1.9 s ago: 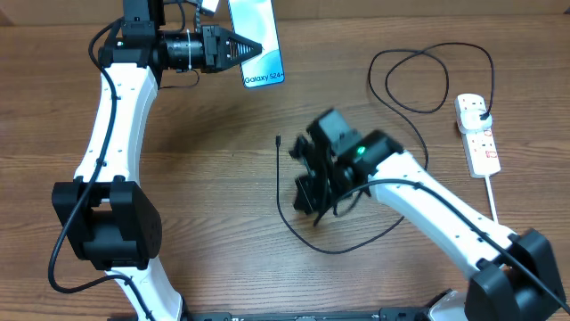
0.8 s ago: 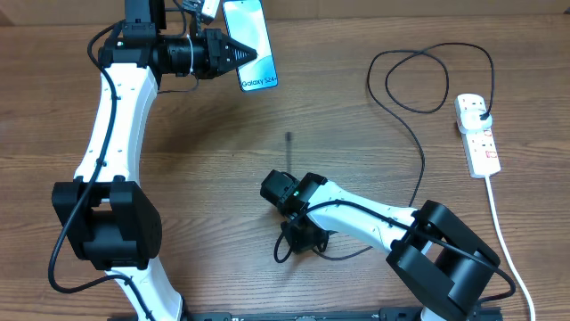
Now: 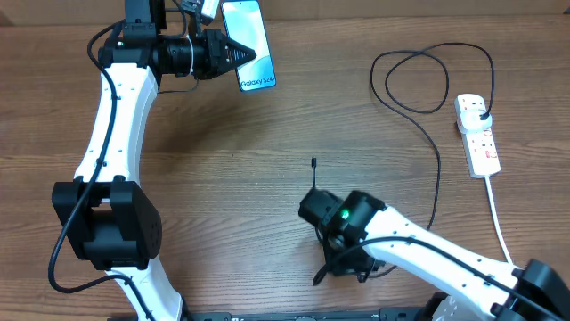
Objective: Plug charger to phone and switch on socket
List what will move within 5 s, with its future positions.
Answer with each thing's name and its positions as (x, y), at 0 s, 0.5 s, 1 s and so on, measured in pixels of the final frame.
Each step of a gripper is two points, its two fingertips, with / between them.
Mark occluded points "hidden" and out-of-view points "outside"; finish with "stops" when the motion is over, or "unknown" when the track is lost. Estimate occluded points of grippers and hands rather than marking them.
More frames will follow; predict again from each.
Galaxy S24+ phone: (248, 45) (248, 45) (248, 45) (248, 46) (248, 46) (248, 47) (248, 48) (254, 35) (260, 36) (274, 40) (271, 38)
black charger cable plug: (313, 164) (313, 164) (313, 164) (313, 164) (313, 164) (313, 164) (311, 164) (294, 160) (284, 140) (276, 128) (317, 176)
robot's left gripper: (252, 55)/(252, 54) (252, 55)/(252, 54) (251, 55)/(252, 54) (251, 55)/(252, 54) (252, 55)/(252, 55) (252, 56)/(252, 56) (251, 57)/(252, 56) (258, 40)/(258, 40) (261, 40)/(261, 40) (274, 45)/(274, 45) (272, 42)/(272, 42)
robot's right gripper: (342, 267)/(360, 264) (320, 173)/(351, 174) (311, 160)/(327, 162) (311, 167)/(324, 168) (310, 163)/(319, 163) (315, 163)/(317, 163) (315, 168)/(316, 168) (296, 165)/(296, 165) (288, 138)/(288, 138) (277, 130)/(277, 130) (323, 177)/(323, 177)

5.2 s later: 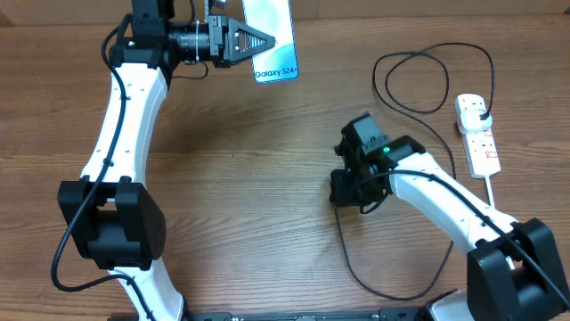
black charger cable plug: (334, 195) (329, 199) (325, 201) (325, 200) (324, 199) (317, 195) (298, 186) (279, 177) (264, 172) (261, 167) (259, 165)
robot's right gripper: (333, 199)/(340, 199) (332, 204)/(354, 203) (324, 218)/(342, 215) (327, 211)/(337, 209) (328, 207)/(334, 206) (328, 206)/(330, 206) (328, 207)/(328, 207) (292, 181)/(292, 181) (264, 179)/(264, 179) (261, 179)/(261, 179) (261, 173)/(261, 173)

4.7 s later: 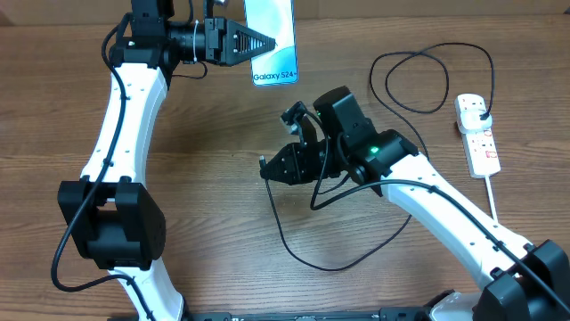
black charger cable plug: (263, 165) (256, 165) (265, 141) (272, 117) (277, 108) (280, 103) (281, 101) stops
robot's right gripper: (265, 174)/(265, 174) (259, 175)/(259, 175) (271, 149)/(271, 149) (275, 124)/(275, 124) (281, 110)/(281, 110) stops

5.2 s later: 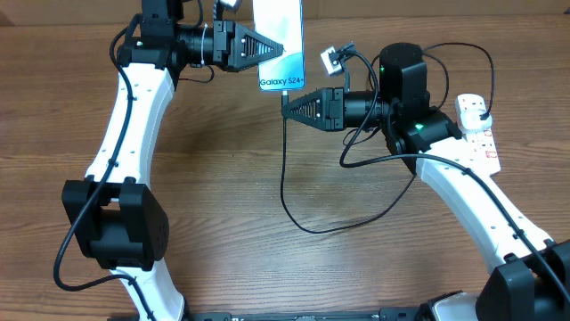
Galaxy S24+ phone: (279, 42) (279, 43) (279, 43) (280, 43) (281, 43) (281, 43) (281, 42) (271, 67) (281, 96) (284, 108) (283, 115)
black charger cable plug: (285, 99) (284, 100) (284, 100) (285, 100) (285, 99) (285, 98) (285, 96) (277, 117) (283, 141) (285, 150) (282, 155)
robot's left gripper: (281, 49)/(280, 49) (281, 49)/(280, 49) (281, 49)/(281, 49) (283, 50)/(283, 50) (283, 50)/(283, 50) (283, 50)/(283, 50) (283, 50)/(283, 50) (274, 75)/(274, 75) (282, 103)/(283, 103) (287, 116)/(287, 115) (283, 123)/(284, 122)
robot's right gripper: (285, 111)/(285, 111) (284, 111)/(284, 111) (284, 111)/(284, 111) (284, 111)/(284, 111) (285, 111)/(285, 111) (285, 109)/(285, 109) (283, 102)/(288, 103) (292, 124)/(317, 138) (309, 136)/(342, 152) stops

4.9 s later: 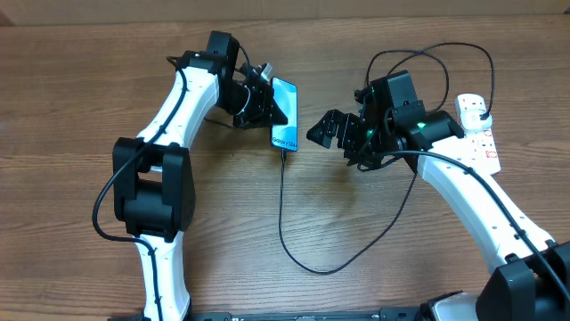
Galaxy S24+ phone: (284, 114) (280, 118) (285, 125) (289, 132) (288, 135) (284, 136) (280, 138) stops
black charger cable plug: (283, 155) (279, 157) (284, 163) (288, 169) (287, 171) (284, 172) stops
robot's left gripper: (286, 121)/(286, 121) (281, 125)/(282, 125) (292, 137)/(294, 136) (292, 140)/(295, 139) (286, 141)/(290, 140) (265, 144)/(282, 141) (229, 129)/(267, 124) (198, 52)/(247, 47) stops
robot's right gripper: (311, 137)/(345, 151) (311, 136)/(345, 151) (312, 138)/(345, 153) (312, 140)/(346, 156) (314, 146)/(348, 162) (314, 147)/(349, 163) (384, 134)/(420, 157) (481, 133)/(516, 164) (520, 109)/(550, 143) (510, 132)/(536, 166) (498, 130)/(523, 163)

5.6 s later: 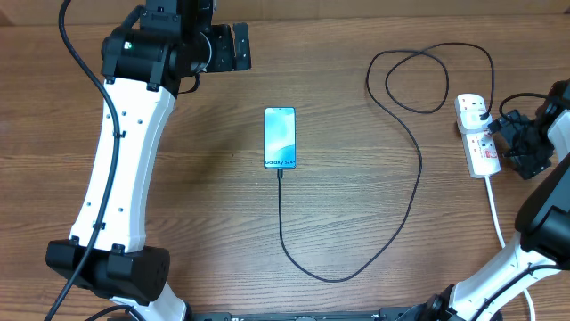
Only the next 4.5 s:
robot's right gripper: (492, 134)/(517, 167) (491, 134)/(516, 167) (489, 133)/(515, 165) (489, 133)/(514, 165) (488, 133)/(515, 164) (488, 133)/(515, 164) (488, 132)/(515, 163) (488, 132)/(517, 162) (487, 132)/(517, 161) (471, 138)/(501, 166)

